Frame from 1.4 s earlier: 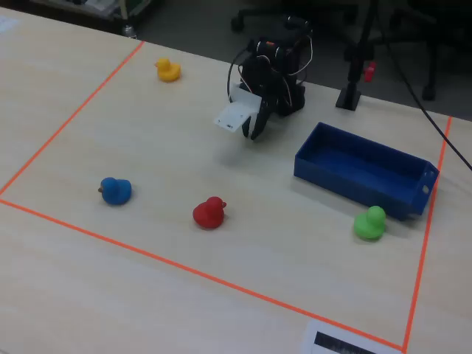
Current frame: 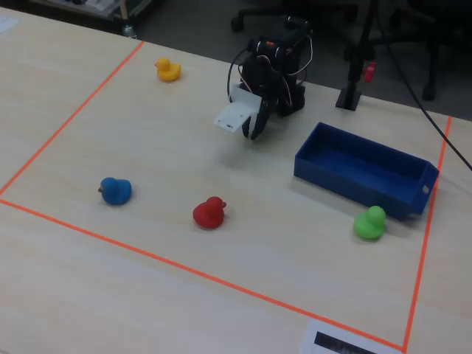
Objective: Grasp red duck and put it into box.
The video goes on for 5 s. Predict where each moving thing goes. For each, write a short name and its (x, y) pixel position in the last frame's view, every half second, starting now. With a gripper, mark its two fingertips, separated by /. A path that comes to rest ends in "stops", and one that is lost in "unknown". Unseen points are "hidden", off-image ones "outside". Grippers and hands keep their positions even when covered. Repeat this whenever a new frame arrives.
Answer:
red duck: (209, 213) (209, 213) (209, 213) (209, 213) (209, 213) (209, 213) (209, 212) (205, 209) (315, 144) (365, 141) (384, 159)
black robot gripper: (246, 136)/(252, 139) (246, 136)/(252, 139) (246, 135)/(251, 138) (216, 136)/(253, 145) (204, 170)/(237, 183) (196, 199)/(226, 216) (200, 206)/(227, 221) (200, 206)/(214, 215) (310, 147)/(323, 152) (360, 146)/(372, 149) (320, 150)/(329, 153)

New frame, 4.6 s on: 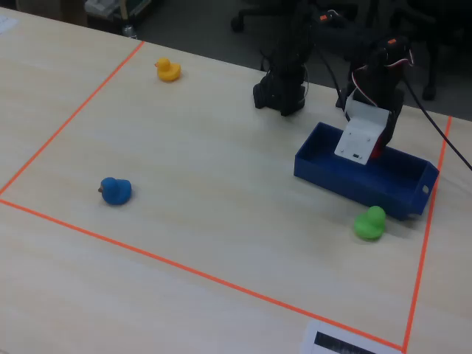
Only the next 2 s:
red duck: (371, 145) (387, 162) (403, 180) stops
black robot gripper: (366, 149)/(378, 152) (308, 150)/(317, 153) (251, 151)/(256, 153) (250, 144)/(255, 146) (249, 137)/(254, 139)

